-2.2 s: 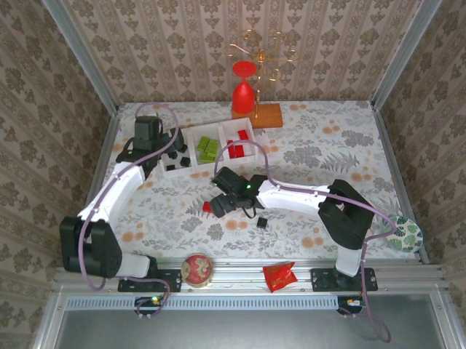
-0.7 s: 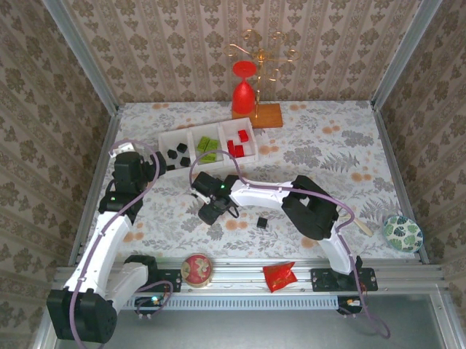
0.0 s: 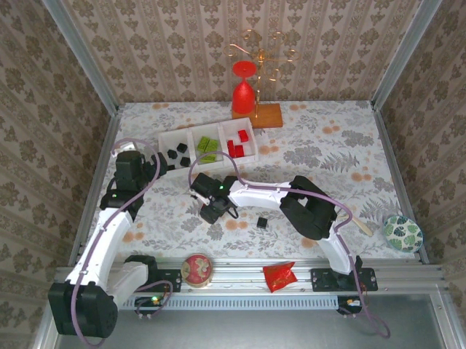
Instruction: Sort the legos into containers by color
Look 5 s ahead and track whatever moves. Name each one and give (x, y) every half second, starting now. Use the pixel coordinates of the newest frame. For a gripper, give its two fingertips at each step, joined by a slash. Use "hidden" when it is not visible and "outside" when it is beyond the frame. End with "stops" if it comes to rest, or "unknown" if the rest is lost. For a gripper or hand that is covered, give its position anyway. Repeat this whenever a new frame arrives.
red lego brick: hidden (206, 207) hidden hidden hidden hidden hidden hidden hidden (247, 150) (247, 150)
robot's left gripper: (132, 169)/(157, 158) (132, 169)/(157, 158) (133, 169)/(158, 158) (132, 169)/(158, 158) (132, 169)/(158, 158) (132, 170)/(157, 159) (135, 169)/(160, 159) (141, 169)/(167, 160) (161, 169)/(188, 167) (202, 185)/(227, 192) (229, 200)/(249, 208)
robot's right gripper: (210, 217)/(218, 206) (211, 215)/(217, 208) (215, 212)/(221, 206) (228, 203)/(234, 198) (235, 186)/(242, 182) (239, 150)/(247, 148) (239, 144)/(247, 141) (236, 146)/(252, 140) (244, 148)/(266, 144) (270, 162)/(297, 163) (290, 165)/(317, 170)

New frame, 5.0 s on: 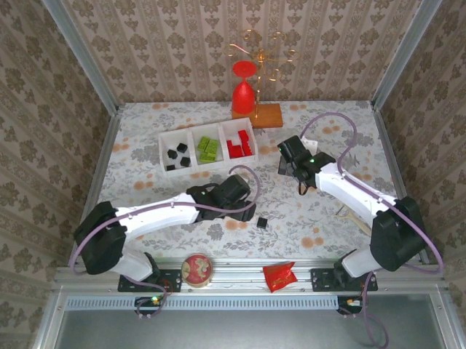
robot's left gripper: (229, 201)/(249, 208) (249, 211)/(267, 220) (254, 217)/(269, 225) (253, 218)/(265, 225) (254, 219)/(262, 223) (250, 216)/(256, 220) (231, 196)/(238, 200) (201, 180)/(209, 182) (180, 164)/(188, 164) (167, 157)/(174, 157) (169, 152)/(179, 151)
robot's right gripper: (290, 165)/(317, 170) (302, 170)/(329, 176) (306, 173)/(332, 180) (304, 171)/(330, 179) (302, 171)/(328, 179) (302, 175)/(327, 182) (301, 173)/(326, 181) (298, 172)/(323, 180) (291, 171)/(316, 178) (289, 166)/(314, 174) (285, 164)/(311, 171)

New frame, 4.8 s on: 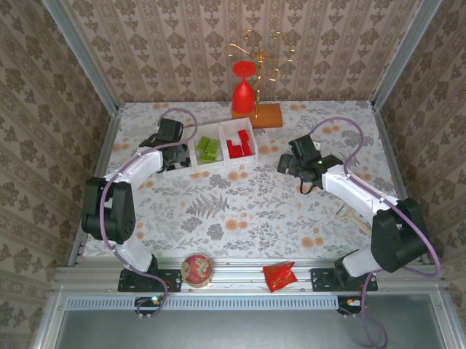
robot's left gripper: (168, 154)/(176, 154) (167, 151)/(182, 150) (149, 152)/(175, 147) (126, 171)/(154, 163) (114, 180)/(142, 171) (126, 171)/(153, 168) (139, 167)/(165, 167) (147, 163)/(171, 166) stops
robot's right gripper: (286, 165)/(311, 172) (286, 166)/(312, 173) (294, 162)/(320, 169) (309, 167)/(337, 174) (318, 167)/(346, 173) (322, 164)/(350, 168) (323, 161)/(350, 166) (318, 160)/(345, 163) (317, 163)/(342, 165) (309, 160)/(334, 160) (309, 160)/(334, 160)

